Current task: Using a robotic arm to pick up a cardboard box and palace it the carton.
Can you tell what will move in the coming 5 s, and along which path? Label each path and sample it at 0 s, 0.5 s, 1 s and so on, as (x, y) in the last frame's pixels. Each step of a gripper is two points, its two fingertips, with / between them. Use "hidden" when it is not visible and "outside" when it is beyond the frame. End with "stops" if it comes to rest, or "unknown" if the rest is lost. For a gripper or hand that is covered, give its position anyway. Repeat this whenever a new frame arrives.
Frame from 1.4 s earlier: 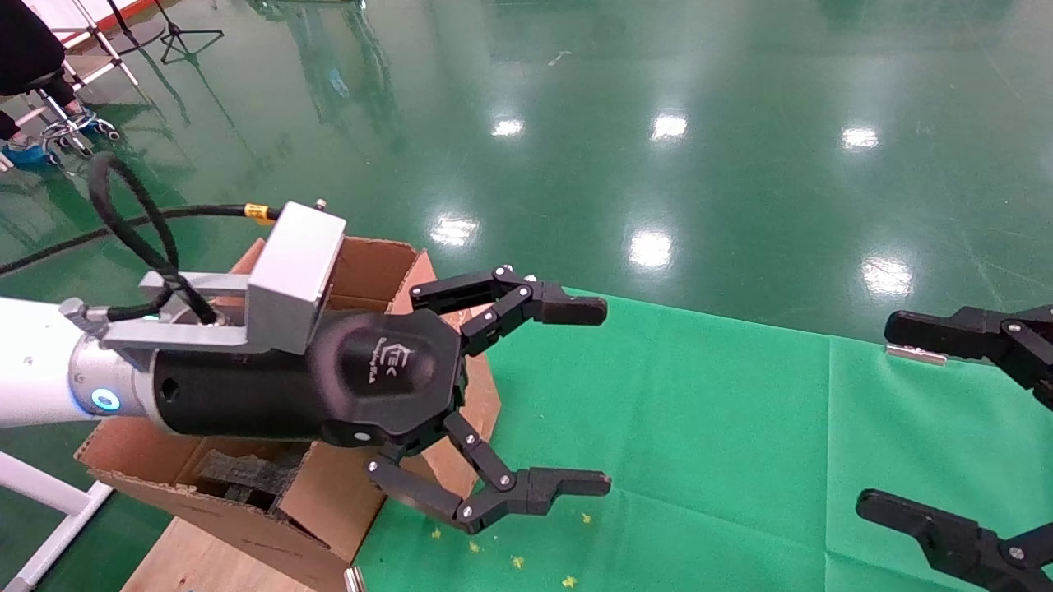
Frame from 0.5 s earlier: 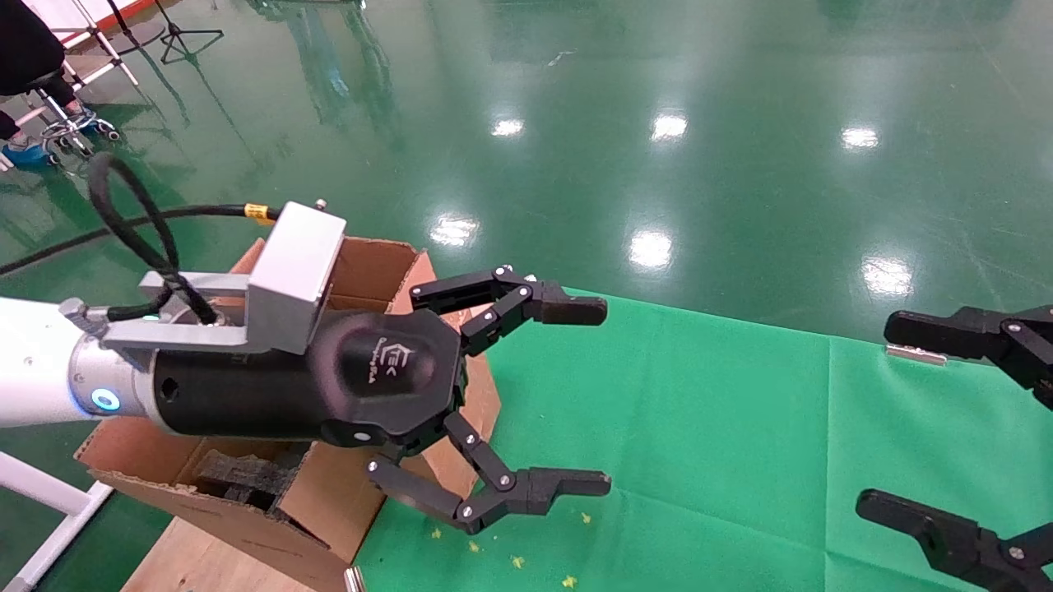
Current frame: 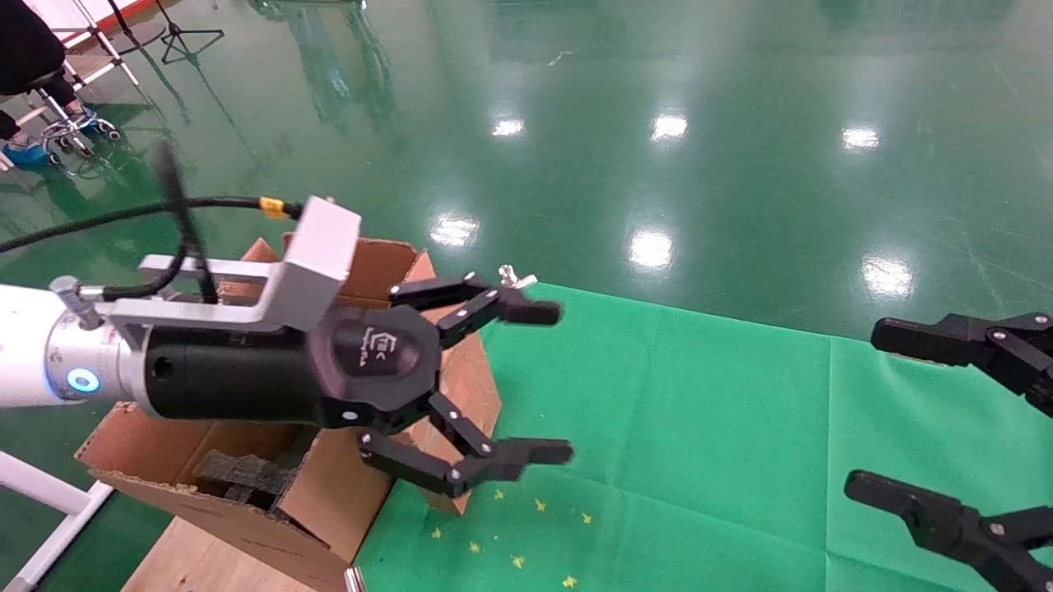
small brown cardboard box: (436, 405) (436, 405) (436, 405) (436, 405) (436, 405) (436, 405) (436, 405) (436, 405) (439, 407) (446, 391) (430, 279)
robot's left gripper: (569, 482)/(568, 356) (483, 434)/(470, 351) (456, 418)/(437, 351) (445, 387)/(415, 338) (451, 369)/(418, 324) (454, 375)/(413, 339) (465, 402)/(423, 366) (467, 405)/(426, 371) (464, 402)/(434, 377) (461, 391)/(448, 381) (443, 266)/(436, 261)

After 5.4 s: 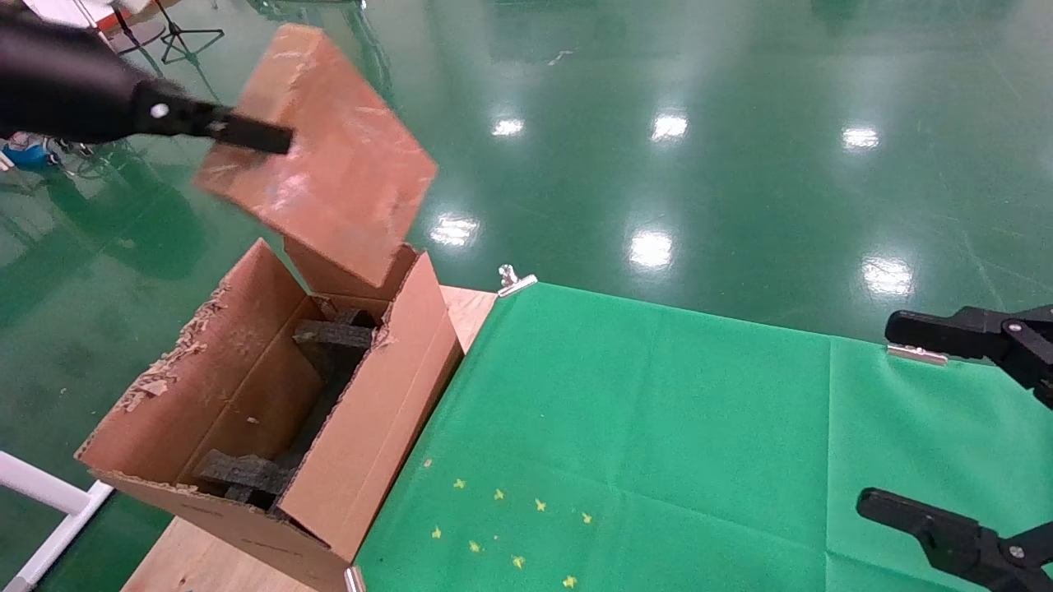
small brown cardboard box: (319, 158) (206, 265) (184, 314) (217, 357) (225, 376) (235, 391) (235, 395) (252, 395) (265, 401) stops
robot's left gripper: (328, 167)/(321, 162) (213, 237)/(206, 233) (187, 293)/(180, 289) (202, 331)/(195, 328) (217, 360)/(210, 357) (226, 387)/(220, 385) (233, 389)/(227, 387) (251, 391)/(246, 389) (274, 405)/(270, 403) (282, 408)/(277, 407) (280, 402)/(265, 396)

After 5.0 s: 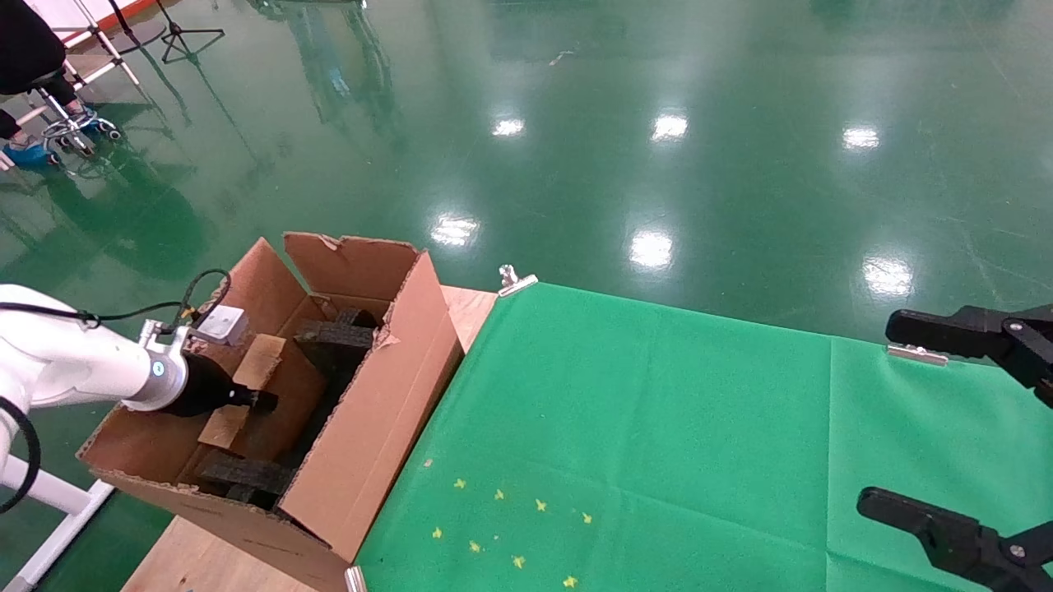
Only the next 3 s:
small brown cardboard box: (267, 401) (288, 420) stops
robot's left gripper: (280, 402)/(265, 396) (286, 365)/(251, 351) (313, 258)/(265, 245) (383, 164)/(343, 172) (418, 159)/(382, 167) (484, 210)/(451, 190) (540, 287)/(515, 231)

